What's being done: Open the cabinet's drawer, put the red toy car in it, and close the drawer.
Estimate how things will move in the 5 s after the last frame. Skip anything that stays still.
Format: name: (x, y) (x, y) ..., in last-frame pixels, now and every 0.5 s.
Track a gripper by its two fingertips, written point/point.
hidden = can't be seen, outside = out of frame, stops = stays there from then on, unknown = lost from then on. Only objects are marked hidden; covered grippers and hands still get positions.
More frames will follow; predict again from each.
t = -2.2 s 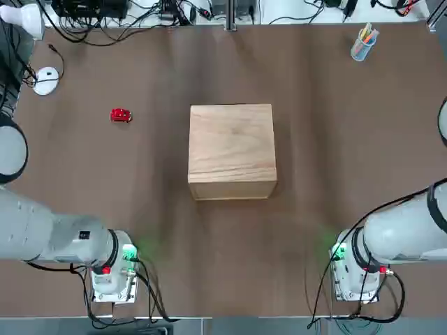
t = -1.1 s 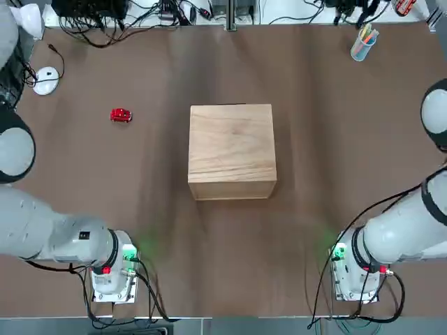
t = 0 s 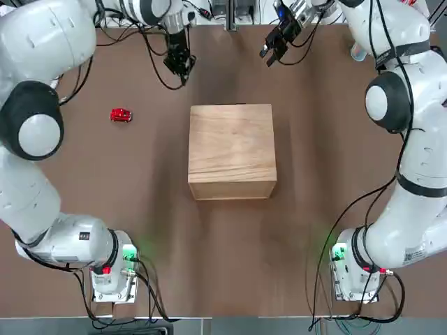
left gripper: (183, 85)/(191, 70) (193, 98)/(198, 89) (198, 107)/(200, 103) stops
right gripper: (261, 56)/(269, 66) (253, 61)/(258, 74) (247, 73)/(250, 89) (242, 82)/(247, 96) (237, 92)/(243, 103) (235, 98)/(241, 108) stops

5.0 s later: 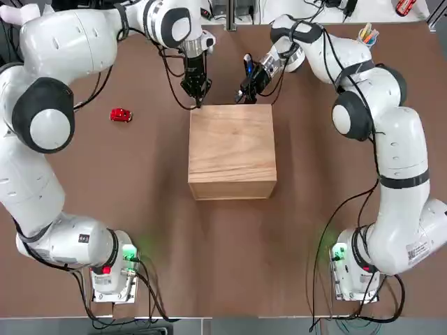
wooden drawer with white front: (231, 141) (231, 141) (231, 141) (231, 141) (231, 141) (231, 138) (231, 135) (231, 131) (231, 127) (231, 123) (230, 119)
right gripper: (236, 101)/(242, 109) (237, 102)/(241, 108) (238, 103)/(241, 107) (238, 103)/(240, 107) (238, 103)/(240, 107) (237, 101)/(240, 105) (237, 97)/(239, 102) (237, 94)/(239, 99) (236, 90)/(238, 95) (236, 86)/(238, 91) (235, 82)/(237, 87)

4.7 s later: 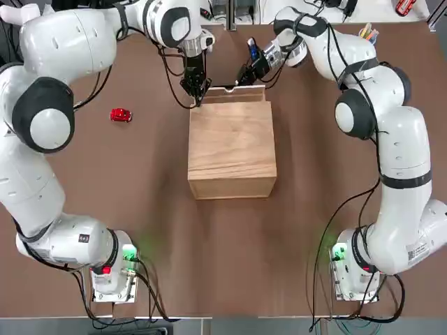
wooden drawer with white front: (230, 121) (230, 117) (230, 110) (230, 105) stops
left gripper: (198, 107)/(200, 102) (198, 107)/(200, 102) (198, 107)/(200, 102) (198, 107)/(200, 102) (194, 101)/(198, 94) (186, 87)/(193, 73) (150, 79)/(165, 67) (123, 79)/(142, 67) (110, 104)/(125, 87) (112, 117)/(124, 102) (117, 125)/(125, 109)
right gripper: (235, 84)/(237, 89) (235, 81)/(237, 86) (235, 73)/(237, 78) (233, 65)/(239, 74) (235, 54)/(243, 68) (242, 40)/(247, 57) (263, 28)/(270, 45) (286, 17)/(296, 35) (322, 22)/(337, 32) (345, 18)/(365, 21) (356, 3)/(379, 5)

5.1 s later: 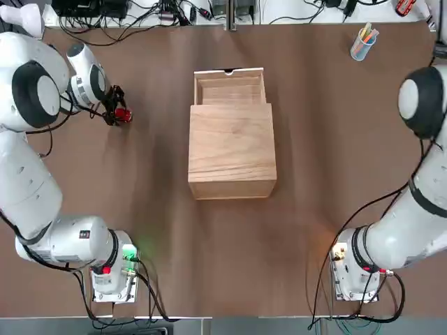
red toy car: (121, 115) (121, 114) (133, 90) (162, 72) (191, 68) (211, 83) (218, 94) (220, 99) stops
left gripper: (118, 126)/(126, 110) (120, 121)/(124, 110) (133, 96)/(136, 85) (163, 78)/(166, 66) (190, 74)/(193, 63) (210, 89)/(212, 78) (218, 99)/(219, 89) (219, 104)/(221, 92) (211, 94)/(216, 75) (187, 69)/(199, 49) (154, 51)/(172, 35)
right gripper: (358, 0)/(381, 1) (373, 3)/(399, 7) (367, 7)/(393, 10) (345, 17)/(368, 18) (328, 23)/(349, 24) (303, 34)/(322, 37) (293, 38)/(311, 41) (285, 39)/(303, 45) (273, 43)/(287, 49) (258, 52)/(265, 56) (251, 55)/(254, 58)

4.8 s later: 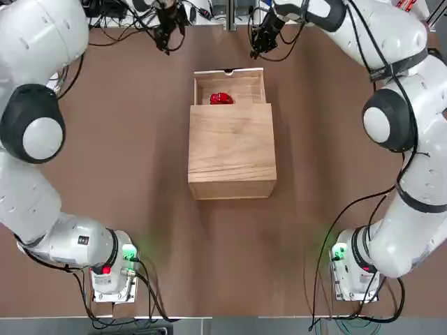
wooden drawer with white front: (230, 102) (230, 102) (230, 102) (230, 102) (230, 102) (230, 103) (231, 106) (231, 111) (231, 122) (231, 138) (231, 141)
left gripper: (168, 55)/(184, 36) (133, 45)/(154, 32) (98, 35)/(123, 27) (83, 28)/(110, 23) (75, 22)/(102, 19) stops
right gripper: (252, 56)/(255, 59) (250, 55)/(252, 57) (248, 53)/(250, 55) (243, 59)/(246, 60) (240, 65)/(242, 66) (240, 68)/(243, 69) (242, 71)/(245, 72) (242, 76)/(245, 77) (242, 86)/(244, 87) (242, 100)/(244, 101) (246, 99)/(248, 100)

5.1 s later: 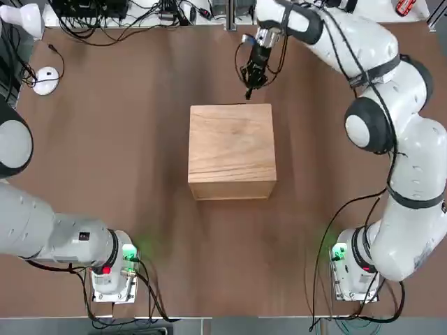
right gripper: (247, 98)/(249, 99) (272, 52)/(282, 59) (298, 26)/(314, 42) (329, 14)/(347, 28) outside outside (374, 3)/(401, 12) (377, 6)/(404, 13) (376, 8)/(403, 14) (373, 14)/(399, 18) (370, 18)/(397, 22)

